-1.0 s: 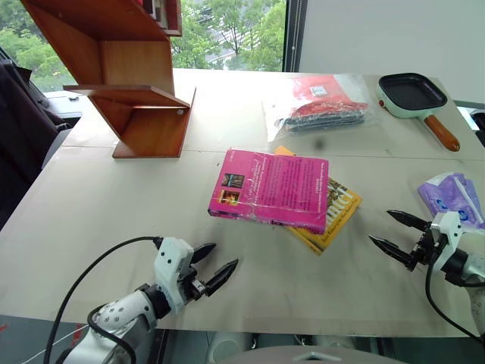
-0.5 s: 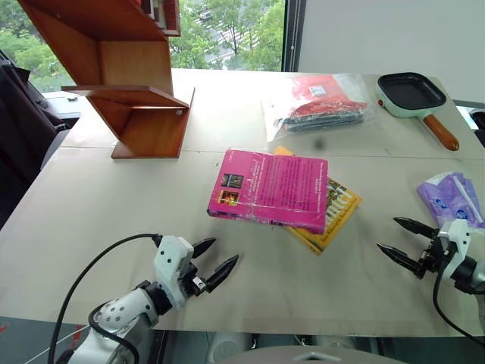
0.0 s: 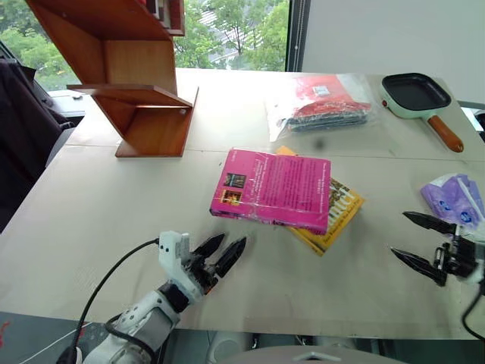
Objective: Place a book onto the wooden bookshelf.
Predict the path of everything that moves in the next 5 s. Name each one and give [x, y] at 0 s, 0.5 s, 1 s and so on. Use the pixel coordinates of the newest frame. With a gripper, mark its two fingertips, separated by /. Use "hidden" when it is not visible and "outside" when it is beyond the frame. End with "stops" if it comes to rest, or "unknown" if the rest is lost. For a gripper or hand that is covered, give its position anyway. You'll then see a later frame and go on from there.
pink book: [272, 189] [272, 189] [269, 188] [265, 187] [261, 186] [208, 118] [169, 59] [131, 44] [123, 61] [124, 59] [111, 61]
left gripper: [225, 233]/[246, 237] [247, 234]/[252, 228] [250, 224]/[254, 215] [249, 217]/[253, 207] [249, 210]/[253, 198] [195, 144]/[194, 128] [150, 79]/[143, 59] [112, 58]/[102, 35] [108, 71]/[101, 50] [125, 67]/[121, 44] [116, 67]/[114, 43]
right gripper: [402, 213]/[390, 248] [408, 225]/[404, 271] [407, 220]/[402, 265] [409, 215]/[401, 260] [410, 209]/[401, 254] [404, 174]/[399, 216] [399, 135]/[399, 173] [391, 108]/[393, 141] [374, 112]/[378, 146] [364, 105]/[367, 138] [364, 101]/[366, 134]

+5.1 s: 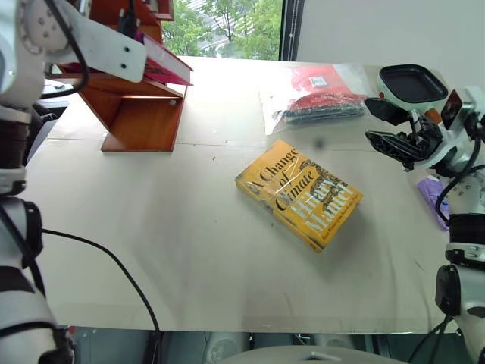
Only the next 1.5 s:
left gripper: [114, 67]/[112, 43] [111, 74]/[108, 37] [121, 90]/[107, 28] [206, 110]/[157, 58]
right gripper: [364, 101]/[365, 133] [366, 103]/[366, 135] [367, 106]/[366, 138] [365, 124]/[364, 156]

